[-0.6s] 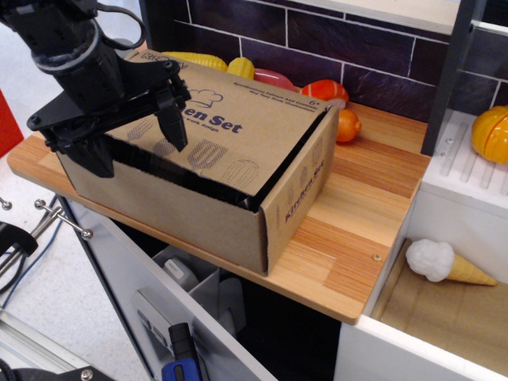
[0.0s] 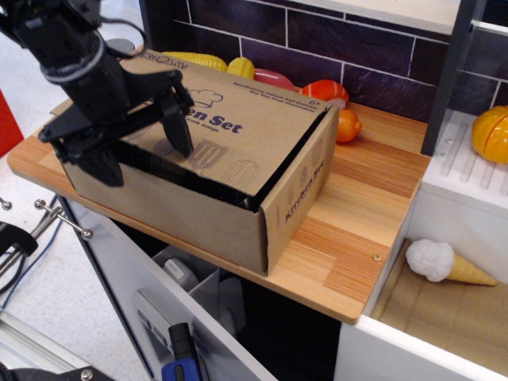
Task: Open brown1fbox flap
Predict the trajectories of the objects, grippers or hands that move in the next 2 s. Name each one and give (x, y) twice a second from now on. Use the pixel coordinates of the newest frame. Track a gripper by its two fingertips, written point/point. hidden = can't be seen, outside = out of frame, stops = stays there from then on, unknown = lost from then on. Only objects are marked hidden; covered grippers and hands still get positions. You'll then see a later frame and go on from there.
brown cardboard box flap: (205, 121) (210, 112) (218, 97) (245, 60) (260, 36)
brown cardboard box: (198, 159) (201, 157) (206, 155) (211, 144) (214, 137)
black robot gripper: (117, 184)/(188, 155) (126, 149)/(194, 117) (131, 117)/(196, 82) (192, 60)/(249, 29) (251, 29)/(299, 2)

